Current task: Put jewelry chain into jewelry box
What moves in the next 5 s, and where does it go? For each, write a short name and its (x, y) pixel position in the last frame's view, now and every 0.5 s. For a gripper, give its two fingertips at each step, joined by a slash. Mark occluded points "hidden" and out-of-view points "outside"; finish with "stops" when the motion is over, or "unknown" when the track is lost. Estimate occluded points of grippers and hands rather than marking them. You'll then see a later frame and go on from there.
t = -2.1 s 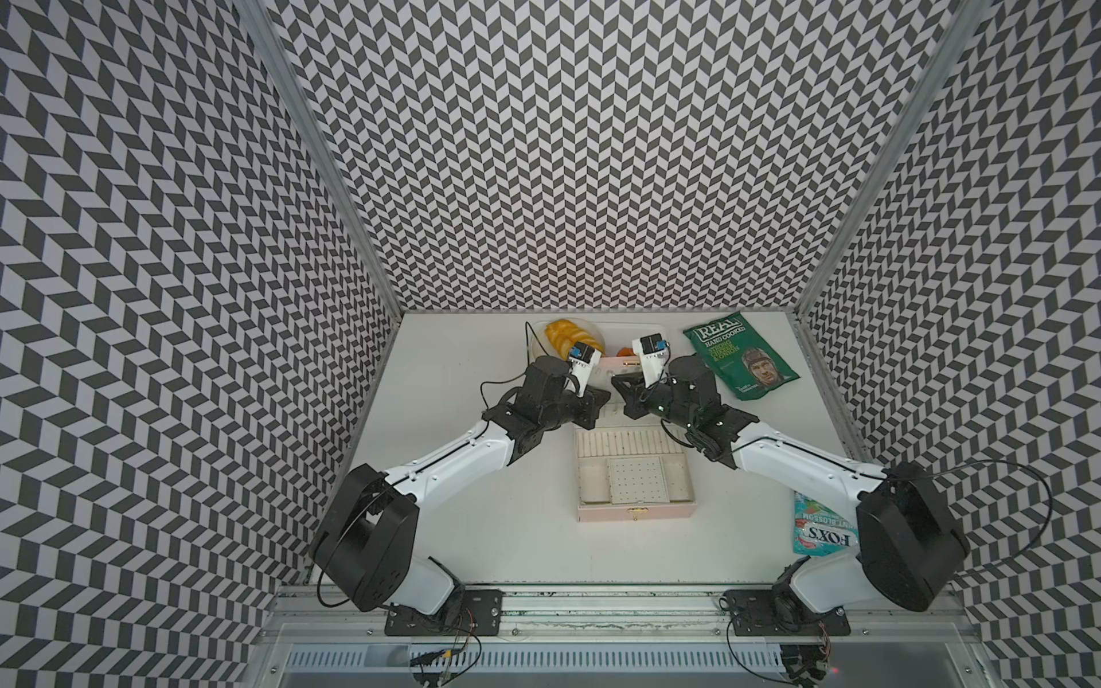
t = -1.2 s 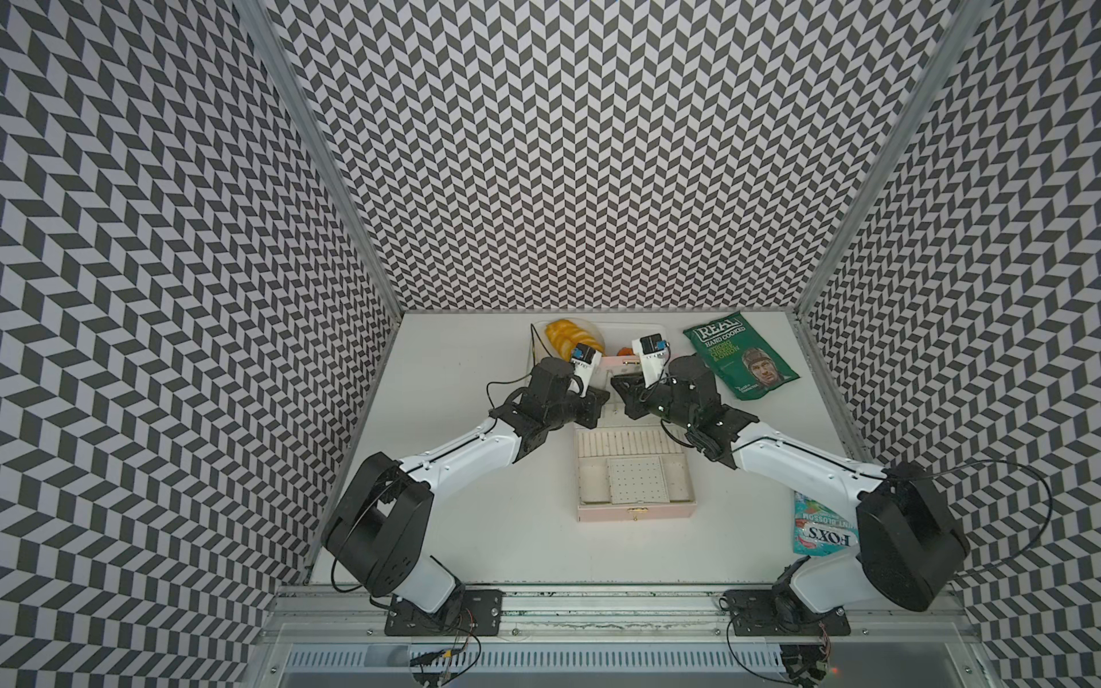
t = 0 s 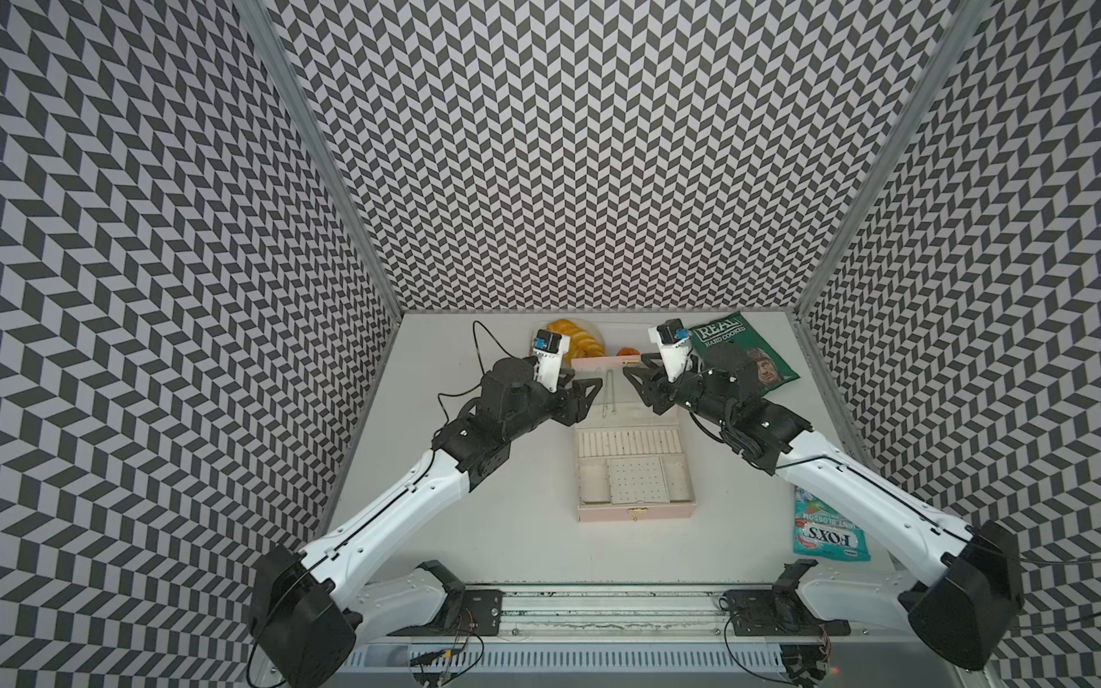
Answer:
robot's left gripper: (575, 374)/(601, 383) (531, 389)/(575, 401) (524, 392)/(569, 403) (524, 392)/(569, 404) (524, 394)/(569, 406) (524, 394)/(569, 406) (524, 394)/(569, 406) (524, 394)/(569, 406) (547, 405)/(577, 410) (587, 406)/(602, 408) (597, 400)/(607, 401)
robot's right gripper: (624, 370)/(641, 358) (602, 366)/(619, 340) (602, 372)/(617, 344) (605, 372)/(618, 347) (608, 372)/(620, 349) (609, 367)/(618, 351) (611, 363)/(618, 351) (610, 373)/(626, 349) (641, 399)/(680, 367) (685, 411)/(732, 397) (690, 407)/(737, 395)

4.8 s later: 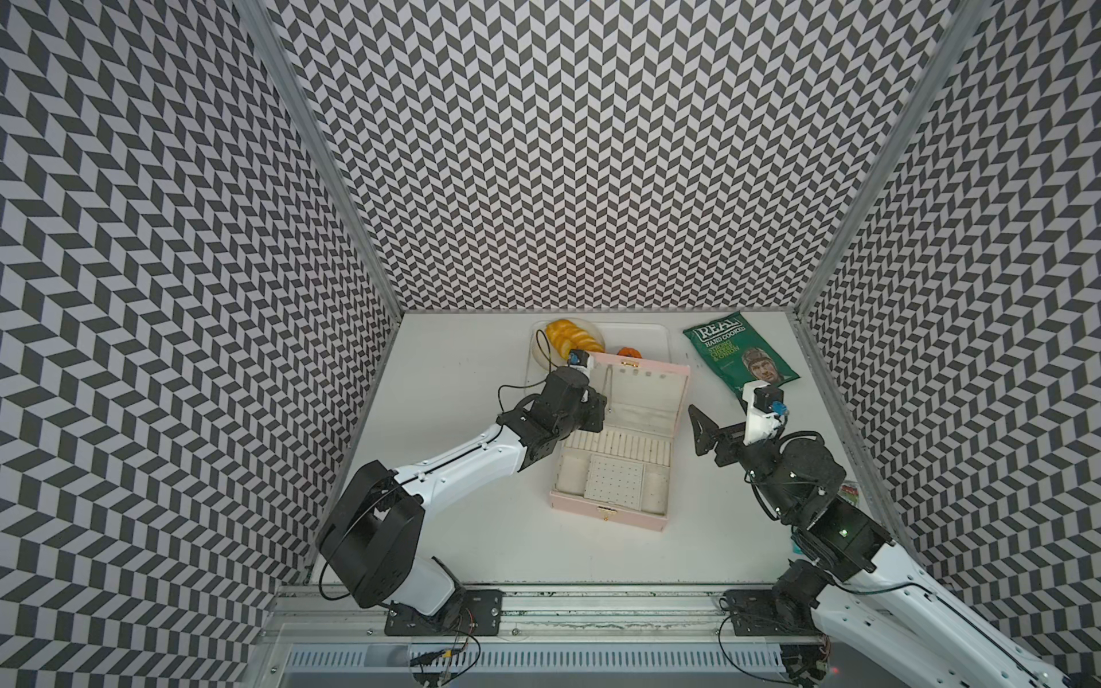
robot's right gripper: (690, 407)/(737, 395) (690, 407)/(737, 395) (691, 406)/(737, 394) (689, 406)/(736, 394) (688, 408)/(734, 396) (688, 408)/(734, 396) (688, 408)/(734, 396) (688, 407)/(734, 395) (670, 420)/(710, 400) stops

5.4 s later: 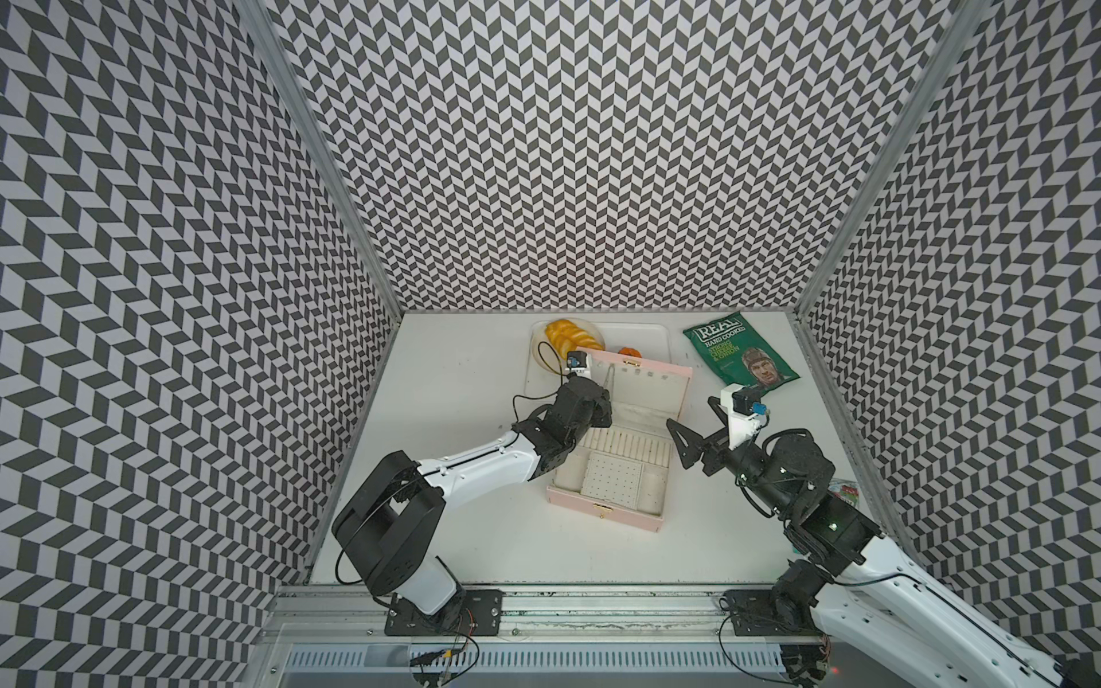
robot's left gripper: (600, 391)/(602, 391) (601, 393)/(603, 393) (605, 389)/(607, 389) (602, 390)/(612, 390) (585, 393)/(597, 392) (521, 383)/(565, 374) (429, 402)/(474, 382) (415, 410)/(457, 394) (429, 414)/(472, 404) (429, 403)/(473, 394) (429, 403)/(473, 394)
robot's right gripper: (667, 422)/(707, 401) (666, 423)/(705, 401) (665, 423)/(704, 401) (665, 423)/(704, 401) (665, 423)/(704, 401) (672, 414)/(714, 399) (724, 396)/(772, 405) (742, 389)/(790, 399) (723, 398)/(768, 399) stops

